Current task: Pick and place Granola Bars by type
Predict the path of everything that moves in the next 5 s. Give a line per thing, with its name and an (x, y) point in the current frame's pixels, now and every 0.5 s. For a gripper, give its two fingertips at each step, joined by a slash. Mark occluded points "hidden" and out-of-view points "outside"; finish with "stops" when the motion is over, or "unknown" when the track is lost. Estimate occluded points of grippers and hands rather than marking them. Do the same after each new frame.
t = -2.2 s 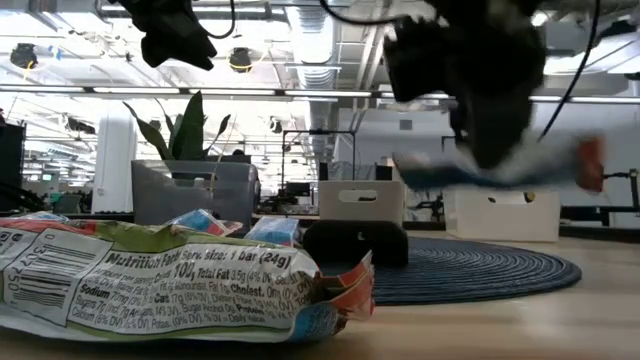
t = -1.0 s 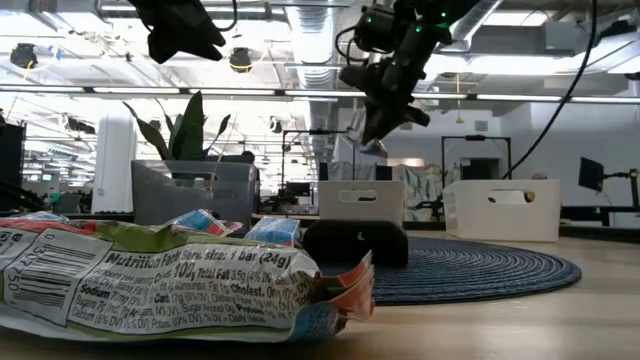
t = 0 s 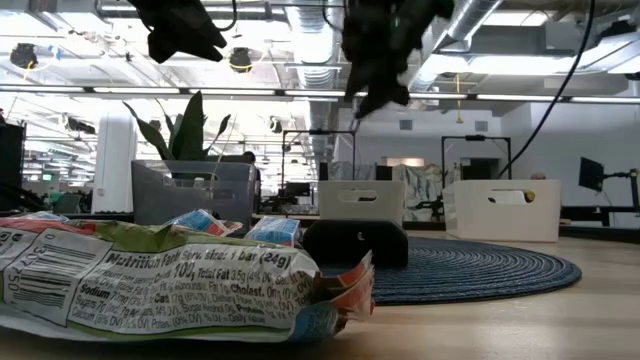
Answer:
blue and red granola bar: (198, 227) (198, 227) (198, 227) (198, 227) (198, 227) (198, 227) (204, 217) (251, 142) (298, 67) (331, 81) (343, 119)
robot's left gripper: (222, 59)/(225, 47) (222, 58)/(224, 47) (217, 53)/(216, 39) outside (139, 80)/(100, 54) (208, 170)/(172, 174) (212, 222)/(164, 231) (199, 229)/(191, 231) (273, 92)/(273, 92) (329, 76)/(329, 76) (341, 135)/(341, 135)
robot's right gripper: (346, 100)/(356, 117) outside/(362, 10) outside/(466, 3) (511, 26)/(463, 96) outside/(438, 27) outside outside/(444, 4) outside outside outside outside

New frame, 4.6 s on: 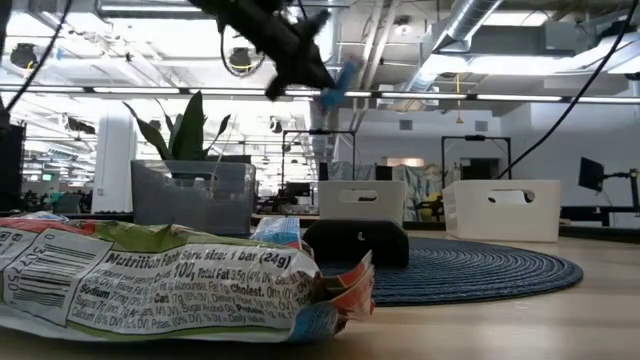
blue and red granola bar: (337, 86) (345, 127) hidden hidden hidden hidden hidden hidden hidden hidden hidden
robot's left gripper: (336, 89)/(336, 89) (342, 133)/(343, 132) (343, 126)/(351, 116) (319, 53)/(323, 41) (278, 70)/(292, 54) (265, 132)/(285, 119) (255, 192)/(278, 184) (264, 188)/(288, 179) (272, 186)/(283, 182) (247, 204)/(292, 190) (262, 242)/(314, 226)
robot's right gripper: outside outside outside (454, 2)/(454, 15) (475, 12)/(471, 22) (478, 14)/(473, 24) (478, 14)/(473, 24) (478, 14)/(473, 24) (475, 12)/(471, 22) stops

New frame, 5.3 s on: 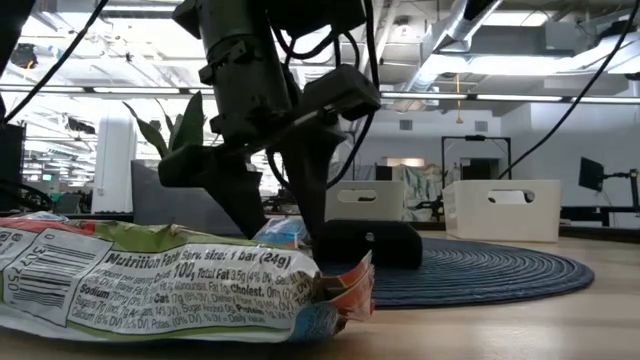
blue and red granola bar: (280, 236) (268, 202) (307, 119) (337, 131) (349, 141) hidden hidden hidden hidden hidden hidden
black glasses case: (368, 244) (381, 245) stops
robot's left gripper: (265, 250)/(312, 237) (300, 211)/(309, 207) (323, 116)/(328, 115) (353, 121)/(357, 120) (349, 124)/(362, 118) (362, 82)/(376, 67) outside outside (158, 49)/outside (144, 142)/(26, 84) (171, 269)/(57, 265)
robot's right gripper: (474, 7)/(468, 19) (474, 8)/(469, 19) (495, 14)/(489, 24) outside outside/(497, 0) outside/(498, 1) outside outside outside outside outside

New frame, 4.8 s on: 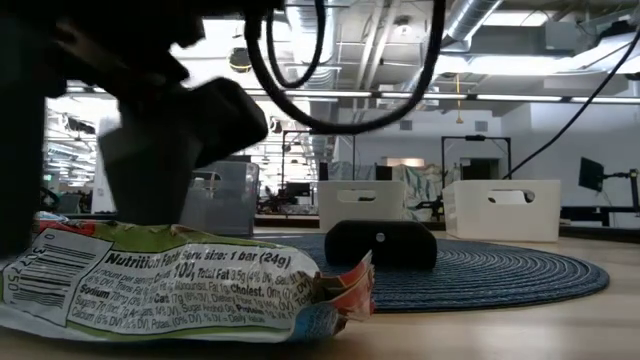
green and white granola bar: (165, 281) (167, 279) (253, 101) (302, 74) (340, 109) hidden hidden hidden hidden hidden hidden
translucent gray bin: (194, 199) (194, 199) (194, 199) (194, 199) (194, 199) (194, 199) (194, 199) (194, 199) (194, 199) (164, 198) (154, 197)
robot's left gripper: (157, 255)/(28, 242) (147, 266)/(102, 265) (223, 99)/(222, 98) (319, 43)/(319, 43) (342, 106)/(342, 106) (345, 120)/(351, 116) (331, 104)/(342, 93) (194, 37)/(191, 21) (75, 123)/(53, 122) (35, 201)/(6, 203) (43, 224)/(22, 228)

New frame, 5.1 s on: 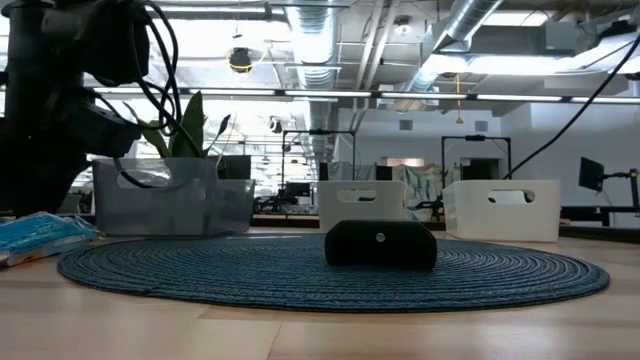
orange granola bar: (50, 233) (84, 197) (173, 109) (168, 223) stops
robot's left gripper: (41, 225)/(27, 228) (77, 188)/(77, 188) (181, 64)/(181, 64) (197, 77)/(197, 77) (146, 51)/(151, 29) outside outside outside outside outside (110, 89)/(110, 89)

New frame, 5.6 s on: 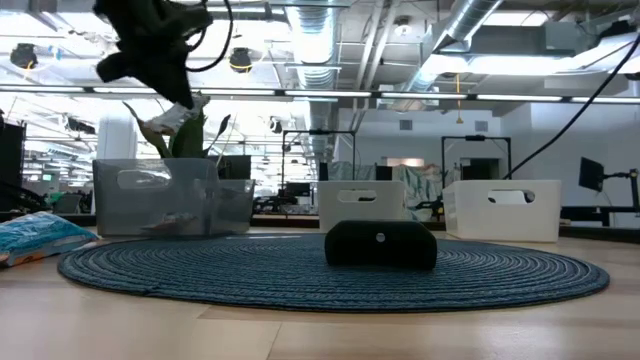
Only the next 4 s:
silvery white granola bar: (176, 115) (182, 218) stops
light blue granola bar: (34, 238) (34, 238) (34, 238) (34, 238) (34, 238) (36, 241) (46, 234) (122, 114) (169, 83)
robot's left gripper: (188, 110)/(190, 109) (195, 112)/(208, 105) (162, 16)/outside (68, 76)/(88, 53) (23, 183)/(54, 182) (11, 228)/(57, 230) (55, 231)/(62, 231) (112, 131)/(112, 131) (179, 81)/(179, 81)

